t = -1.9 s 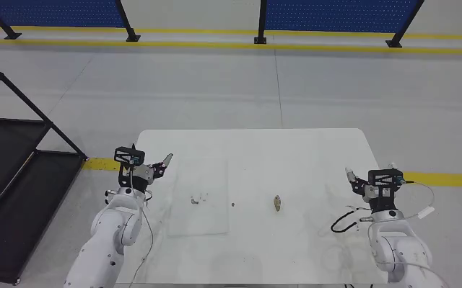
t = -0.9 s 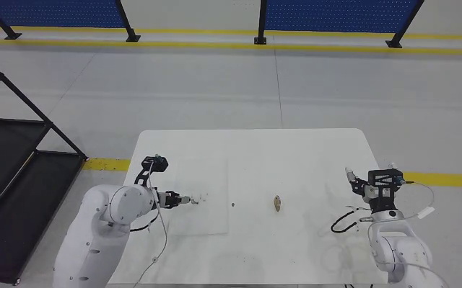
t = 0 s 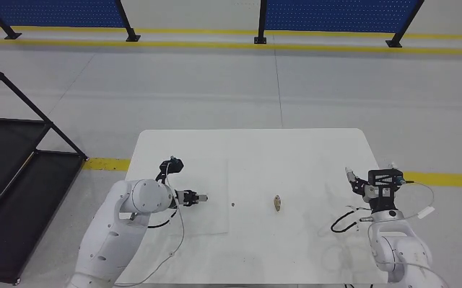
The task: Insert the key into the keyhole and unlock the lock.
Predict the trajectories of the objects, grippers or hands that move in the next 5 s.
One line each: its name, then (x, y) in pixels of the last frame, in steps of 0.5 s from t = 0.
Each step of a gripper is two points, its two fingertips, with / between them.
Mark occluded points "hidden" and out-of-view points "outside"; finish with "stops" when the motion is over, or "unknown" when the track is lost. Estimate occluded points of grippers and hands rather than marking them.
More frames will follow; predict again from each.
small silver key: hidden (194, 202) (195, 200) (196, 199) (197, 197) (196, 194) (188, 183) (184, 178) stops
robot's left gripper: (175, 200)/(209, 197) (187, 202)/(200, 200) (190, 202)/(199, 201) (195, 201)/(196, 201) (196, 195)/(196, 195) (199, 195)/(199, 195) (182, 177)/(182, 177) stops
robot's right gripper: (343, 168)/(393, 166) (343, 168)/(393, 166) (343, 168)/(393, 166) (343, 168)/(393, 166) (343, 168)/(393, 166) (343, 168)/(393, 166) (343, 168)/(393, 166) (343, 168)/(393, 166) (329, 167)/(378, 159) (280, 180)/(321, 161) (269, 180)/(310, 163)

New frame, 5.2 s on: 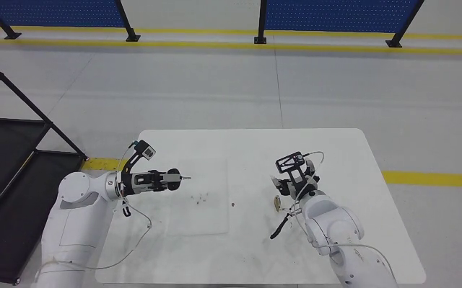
brass padlock: (277, 203) (277, 203) (277, 203) (277, 203) (277, 203) hidden (277, 203) (276, 198) (274, 189) stops
robot's right gripper: (269, 180)/(310, 163) (269, 180)/(310, 163) (269, 180)/(309, 164) (268, 191)/(308, 175) (261, 204)/(298, 187) (259, 209)/(294, 193) (266, 206)/(285, 197) (274, 204)/(279, 202) (272, 188)/(273, 188) stops

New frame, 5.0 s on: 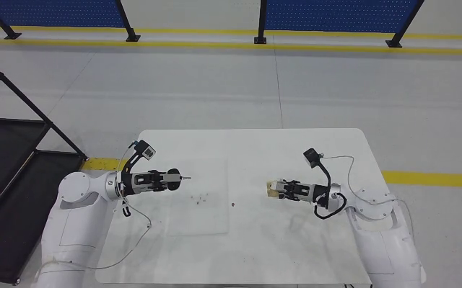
small silver key: (184, 178) (184, 178) (184, 178) (184, 178) (184, 178) (184, 178) (194, 177) (204, 176) (212, 175) stops
brass padlock: (275, 189) (254, 180) (233, 172) (220, 166) (220, 166) (225, 177) stops
robot's left gripper: (182, 177)/(182, 177) (182, 177)/(182, 177) (182, 177)/(182, 177) (182, 177)/(182, 177) (182, 177)/(182, 177) (182, 177)/(182, 177) (188, 179)/(188, 178) (203, 175)/(203, 175) (211, 175)/(211, 175) (211, 175)/(211, 174) (207, 176)/(207, 176)
robot's right gripper: (271, 187)/(271, 187) (255, 180)/(255, 180) (224, 169)/(224, 169) (218, 163)/(218, 164) (218, 163)/(218, 164) (222, 173)/(222, 174) stops

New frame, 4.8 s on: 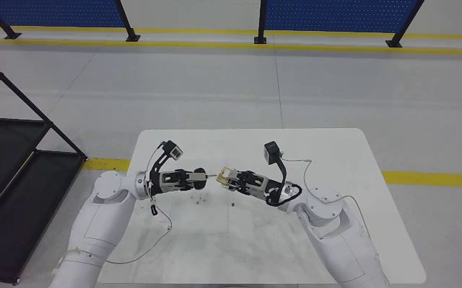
small silver key: (209, 176) (209, 175) (212, 174) (214, 174) (214, 174) (214, 176) (212, 179) (196, 173) stops
robot's left gripper: (208, 176)/(208, 176) (208, 176)/(208, 175) (210, 175)/(210, 175) (212, 173)/(211, 173) (214, 175)/(214, 175) (213, 178)/(213, 178) (212, 182)/(212, 182) (194, 176)/(194, 176) stops

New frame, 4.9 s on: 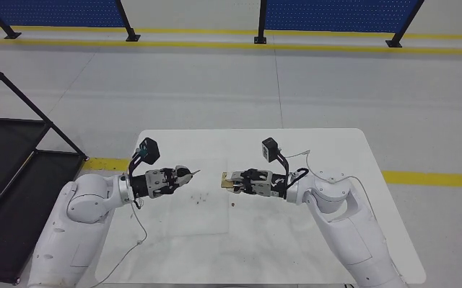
small silver key: (194, 173) (195, 164) (196, 165) (198, 168) (200, 177) (202, 179) (203, 180) (204, 181) (206, 179) (208, 178) (210, 179)
robot's left gripper: (193, 175)/(193, 175) (193, 166)/(193, 167) (194, 166)/(194, 166) (195, 164)/(195, 164) (199, 178)/(199, 178) (200, 176)/(200, 176) (201, 182)/(202, 182) (202, 180)/(202, 180) (201, 174)/(201, 174) (205, 177)/(205, 177) (207, 179)/(208, 179)

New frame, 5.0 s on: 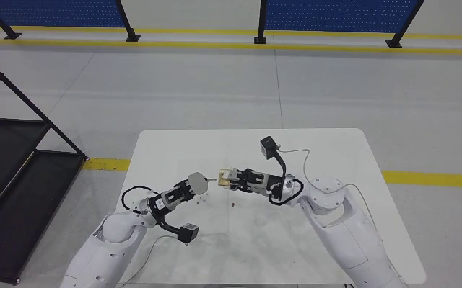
small silver key: (210, 179) (211, 180) (212, 180) (210, 183) (208, 186) (207, 189) (209, 193) stops
brass padlock: (227, 178) (226, 178) (225, 179) (227, 183) (229, 187) (230, 190) (227, 191) (226, 192) stops
robot's left gripper: (207, 179)/(208, 179) (208, 179)/(208, 179) (210, 180)/(210, 180) (211, 182)/(211, 182) (210, 185)/(210, 185) (204, 192)/(204, 192) (207, 196)/(207, 196) stops
robot's right gripper: (223, 176)/(223, 176) (222, 176)/(222, 176) (221, 178)/(222, 178) (221, 179)/(221, 179) (222, 186)/(223, 186) (227, 193)/(228, 194) (222, 191)/(222, 191) (221, 193)/(221, 194) (220, 194)/(220, 194) stops

